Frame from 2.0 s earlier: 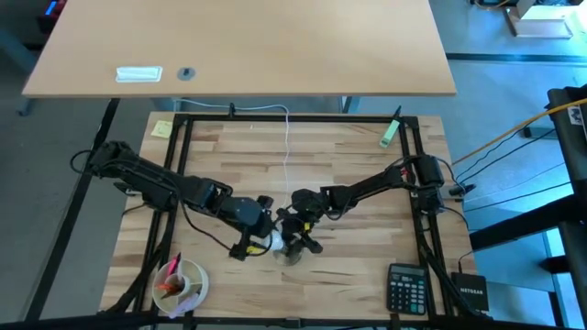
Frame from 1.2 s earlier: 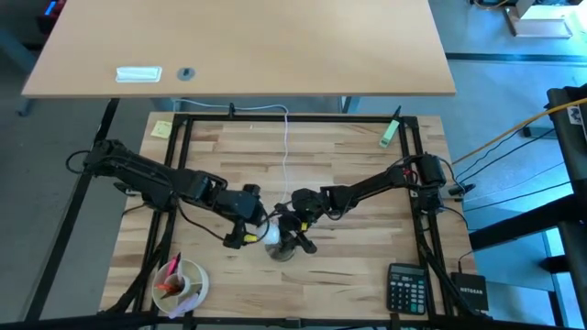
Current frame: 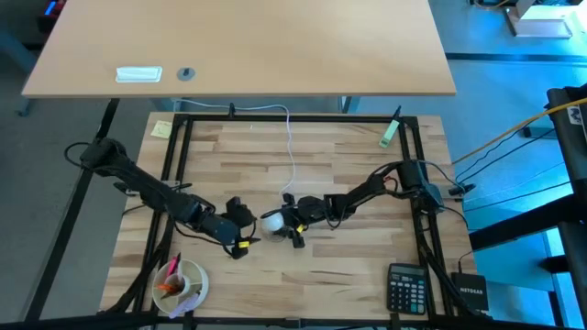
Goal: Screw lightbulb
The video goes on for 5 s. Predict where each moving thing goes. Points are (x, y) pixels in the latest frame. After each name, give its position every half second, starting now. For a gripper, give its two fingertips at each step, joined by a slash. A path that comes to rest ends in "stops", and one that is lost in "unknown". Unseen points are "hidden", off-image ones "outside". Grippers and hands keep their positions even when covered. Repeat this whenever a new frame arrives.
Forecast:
white light bulb: (272, 222) (275, 220) (277, 218) (280, 216) (280, 215) (283, 214) (288, 210) (289, 219) (290, 230) (290, 229) (288, 222)
robot's left gripper: (257, 220)/(260, 239) (260, 216)/(264, 232) (274, 219)/(276, 236) (282, 220)/(283, 229) (281, 220)/(282, 229) (281, 218)/(283, 227) (282, 212)/(284, 221) (281, 216)/(283, 226) (280, 234)/(278, 244) (281, 231)/(280, 241) (276, 226)/(276, 236)
robot's right gripper: (273, 234)/(271, 221) (283, 232)/(280, 217) (296, 225)/(292, 209) (291, 222)/(290, 206) (284, 219)/(283, 202) (277, 219)/(277, 199) (282, 219)/(285, 202) (285, 226)/(284, 211) (294, 243)/(282, 229) (291, 240)/(279, 221) (299, 220)/(301, 200)

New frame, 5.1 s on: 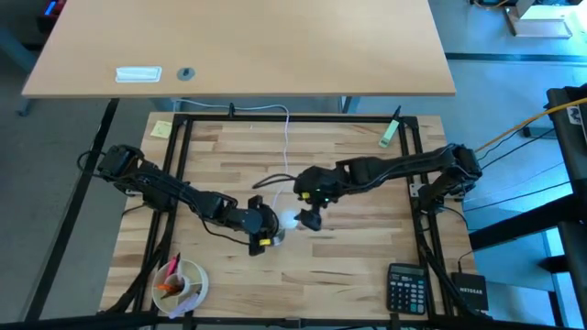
robot's right gripper: (295, 218)/(300, 200) (285, 220)/(294, 206) (283, 218)/(291, 207) (290, 224)/(285, 210) (294, 225)/(282, 216) (289, 226)/(276, 204) (298, 216)/(307, 197) (284, 218)/(297, 206) (281, 221)/(293, 210) (289, 226)/(287, 211) (292, 226)/(278, 212)

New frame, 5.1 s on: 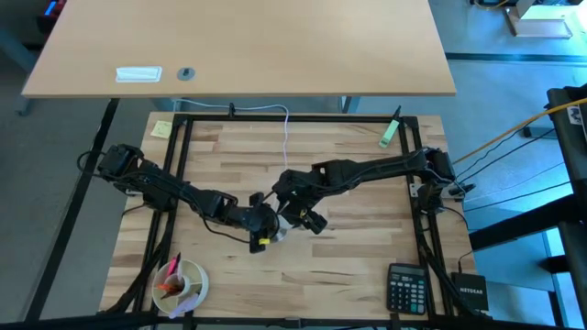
robot's right gripper: (291, 226)/(278, 211) (290, 225)/(279, 210) (290, 226)/(280, 209) (292, 225)/(280, 205) (295, 214)/(305, 195) (279, 215)/(295, 205) (278, 215)/(294, 206) (283, 217)/(291, 208) (290, 220)/(281, 207) (294, 220)/(282, 210) (296, 223)/(284, 206)

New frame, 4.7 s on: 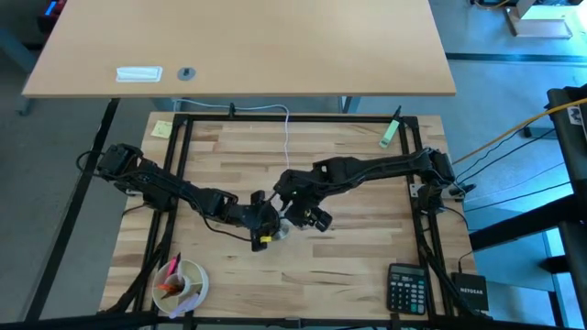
robot's right gripper: (295, 221)/(283, 209) (297, 224)/(283, 204) (293, 217)/(303, 198) (281, 213)/(297, 202) (280, 212)/(293, 203) (289, 220)/(282, 205) (294, 217)/(279, 211) (291, 218)/(275, 202) (293, 217)/(297, 197) (281, 214)/(297, 204) (278, 214)/(293, 207)

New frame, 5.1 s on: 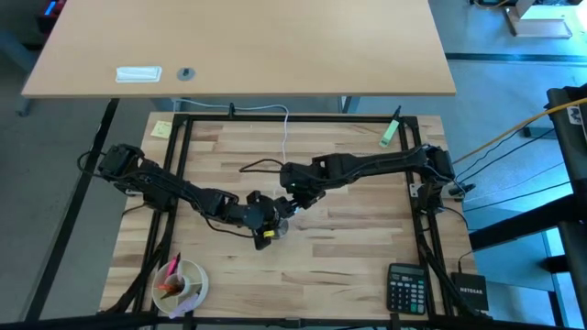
white light bulb: (285, 210) (284, 210) (285, 213) (310, 200) (325, 194) (338, 189) stops
round metal lamp socket with white cord: (276, 225) (274, 227) (273, 228) (283, 221) (287, 216) (290, 213) stops
robot's left gripper: (277, 219)/(279, 227) (276, 220)/(278, 229) (275, 221)/(276, 230) (278, 216)/(280, 226) (292, 205)/(294, 215) (292, 204)/(294, 217) (275, 199)/(276, 213) (273, 202)/(274, 217) (261, 196)/(260, 204) (237, 189)/(237, 192) (235, 198)/(235, 201)
robot's right gripper: (280, 215)/(294, 209) (285, 220)/(285, 206) (289, 220)/(276, 208) (325, 211)/(321, 196) (342, 205)/(342, 189) (347, 202)/(347, 187) (338, 195)/(340, 180) (332, 196)/(335, 179) (329, 185)/(331, 170) (348, 176)/(349, 175) (354, 183)/(354, 182)

